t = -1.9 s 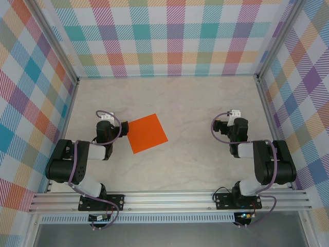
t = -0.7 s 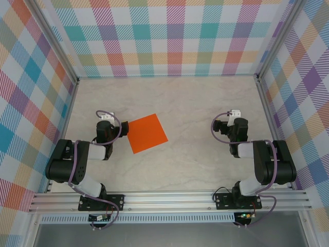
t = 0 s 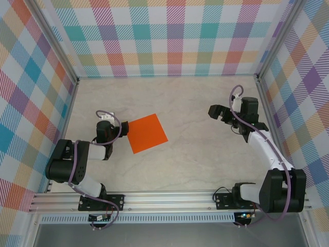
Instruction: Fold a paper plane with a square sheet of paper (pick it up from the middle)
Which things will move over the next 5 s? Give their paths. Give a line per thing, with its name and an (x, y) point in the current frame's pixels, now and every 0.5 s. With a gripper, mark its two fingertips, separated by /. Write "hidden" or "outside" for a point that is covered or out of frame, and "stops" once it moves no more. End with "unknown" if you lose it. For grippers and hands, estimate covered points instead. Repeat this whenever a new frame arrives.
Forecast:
orange square paper sheet: (145, 133) (145, 133) (145, 133) (154, 134) (163, 135) (172, 136) (172, 136) (176, 140) (180, 143) stops
robot's left gripper: (107, 123)/(124, 122) (94, 122)/(112, 116) (89, 126)/(107, 117) (100, 141)/(117, 132) (102, 143)/(118, 135) (115, 145)/(127, 136) (117, 146)/(129, 137) (121, 149)/(133, 140) (131, 151)/(145, 143) (129, 139)/(144, 131) (130, 141)/(145, 133)
robot's right gripper: (210, 109)/(224, 114) (185, 124)/(196, 129) (156, 131)/(169, 134) (138, 128)/(150, 131) (140, 127)/(152, 130) (165, 133)/(177, 137) (150, 129)/(161, 132) (156, 144)/(167, 145) (163, 142)/(180, 142) (173, 133)/(191, 134) (169, 137)/(187, 139)

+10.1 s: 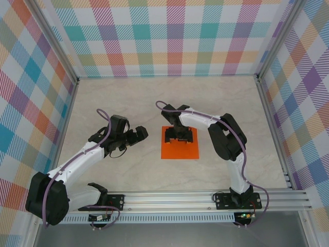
orange square paper sheet: (180, 143) (179, 143) (177, 142) (174, 140) (171, 139) (169, 139) (170, 140) (174, 143) (178, 146) stops
robot's left gripper: (131, 142)/(146, 134) (131, 143)/(145, 136) (131, 143)/(145, 135) (130, 144)/(145, 136) (130, 144)/(145, 136) (130, 143)/(145, 135) (132, 143)/(147, 135) (139, 145)/(154, 138) (147, 143)/(161, 136) (149, 141)/(163, 135) (149, 141)/(163, 135)
robot's right gripper: (170, 143)/(186, 143) (172, 143)/(184, 143) (174, 143)/(180, 143) (170, 137)/(176, 137) (168, 133)/(174, 134) (163, 131)/(169, 133) (174, 141)/(179, 144) (177, 141)/(186, 146) (183, 146)/(194, 149) stops

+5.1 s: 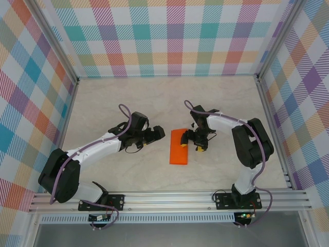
robot's left gripper: (149, 141)/(163, 135) (149, 141)/(163, 135) (148, 142)/(163, 136) (149, 142)/(163, 136) (156, 142)/(163, 139) (159, 141)/(165, 139) (159, 141)/(165, 139) (160, 141)/(166, 139) (168, 142)/(168, 142) (173, 144)/(173, 144) (173, 147)/(173, 147)

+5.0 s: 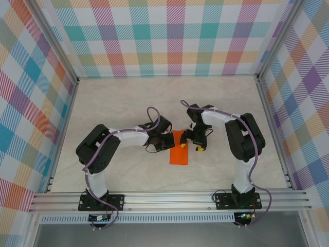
robot's right gripper: (184, 149)/(197, 152) (183, 146)/(196, 149) (183, 136)/(185, 137) (183, 144)/(184, 145) (185, 148)/(186, 149) (184, 147)/(185, 148) (184, 154)/(186, 155) (183, 156)/(185, 156) (184, 158)/(186, 158) (183, 162)/(185, 163) (183, 165)/(185, 165)

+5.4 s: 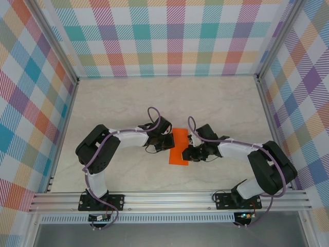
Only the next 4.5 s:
robot's right gripper: (182, 159)/(184, 159) (183, 151)/(184, 152) (182, 141)/(183, 142) (183, 145)/(185, 146) (182, 142)/(183, 143) (181, 137)/(183, 137) (183, 138)/(185, 138) (184, 134)/(185, 134) (183, 129)/(185, 130) (184, 131)/(186, 132)

